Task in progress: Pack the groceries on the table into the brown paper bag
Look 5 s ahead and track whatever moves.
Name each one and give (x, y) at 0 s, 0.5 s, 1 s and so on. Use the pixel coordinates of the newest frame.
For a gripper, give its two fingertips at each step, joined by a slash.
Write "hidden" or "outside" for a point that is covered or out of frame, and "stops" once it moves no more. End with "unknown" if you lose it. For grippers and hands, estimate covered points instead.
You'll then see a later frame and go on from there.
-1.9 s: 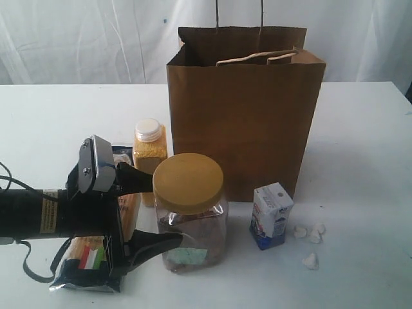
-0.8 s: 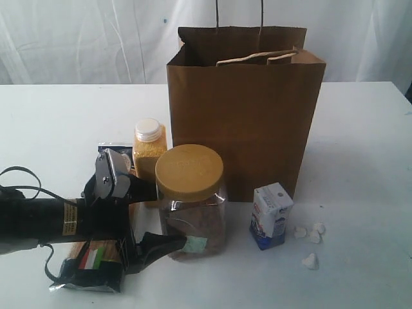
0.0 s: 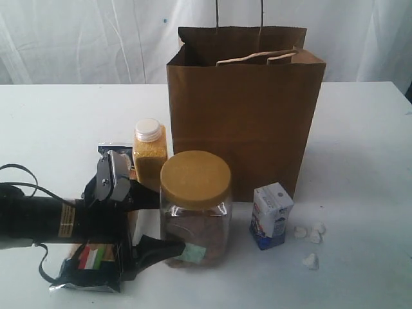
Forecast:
clear nut jar with gold lid: (196, 209) (216, 245) (225, 259) (225, 259) (225, 259) (225, 259) (225, 259) (225, 259) (225, 259) (224, 259) (220, 262)
robot's left gripper: (183, 197)/(194, 243) (181, 168)/(181, 171) (206, 215)/outside (206, 48)/(230, 90) (164, 32)/(165, 36) (105, 185)/(106, 189) (219, 156)/(209, 212) (241, 170)/(222, 247) (248, 176)/(229, 246) (246, 186)/(228, 255) (246, 197)/(230, 256)

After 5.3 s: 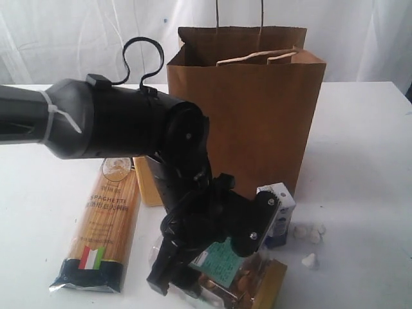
clear nut jar with gold lid: (218, 264) (223, 190) hidden hidden (230, 7) (249, 31) (239, 29) (227, 57) (235, 43) (239, 33) (239, 32)
brown paper bag: (243, 117) (243, 117) (243, 117) (243, 117) (243, 117) (241, 117) (236, 116) (234, 118) (237, 118) stops
robot's left gripper: (241, 200)/(224, 261) (206, 113)/(211, 193) outside outside outside outside/(246, 16) outside/(236, 12) outside/(223, 45) outside/(231, 17) outside/(235, 8) outside/(235, 14)

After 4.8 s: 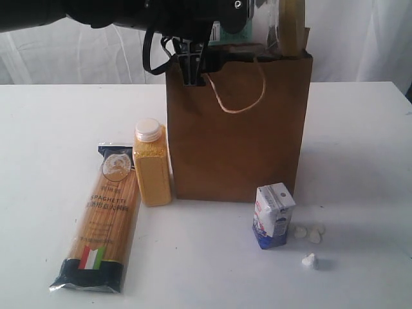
clear nut jar with gold lid: (240, 28) (234, 32) (224, 26) (219, 19) (220, 24) (216, 32) hidden hidden hidden hidden hidden
robot's left gripper: outside/(236, 5) outside/(238, 14) outside outside outside outside/(229, 14) outside/(245, 26) outside outside outside outside

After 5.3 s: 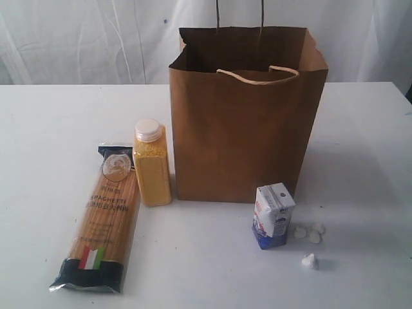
robot's right gripper: outside outside outside outside outside outside outside (387, 221)/(387, 221) (250, 298)/(250, 298) (76, 256)/(79, 253) (73, 247)/(133, 210)

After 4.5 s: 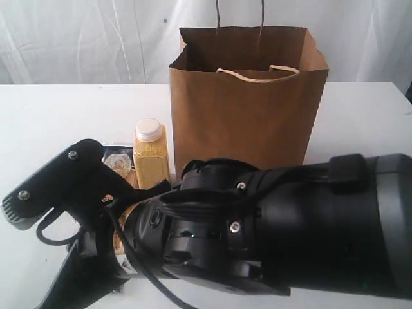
yellow grain bottle with white cap: (153, 164) (153, 164) (153, 164) hidden (157, 157) (158, 155) (158, 156) (157, 156) (155, 157) (152, 157) (148, 143)
robot's right gripper: (77, 254)/(83, 248) (82, 240)/(141, 208) (109, 192)/(161, 168) (110, 174)/(161, 157) (115, 171)/(163, 152) (54, 154)/(110, 130) (76, 109)/(130, 89) (99, 128)/(141, 100) (117, 139)/(157, 115) (122, 150)/(153, 134) (125, 154)/(154, 139)

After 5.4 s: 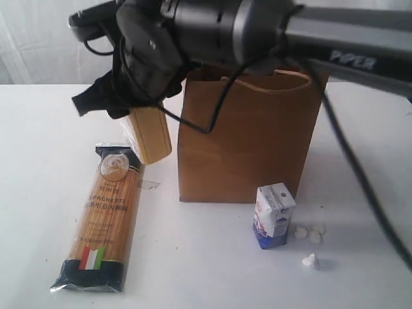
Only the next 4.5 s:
yellow grain bottle with white cap: (144, 122) (84, 97) (269, 5) (275, 0) (279, 2) (264, 11) (253, 40) (249, 48) (246, 55) (245, 55)
robot's right gripper: (113, 106)/(148, 92) (38, 68)/(94, 53) outside outside outside outside (237, 23)/(270, 31) (233, 35)/(265, 42) (230, 41)/(262, 48) (229, 42)/(260, 49)

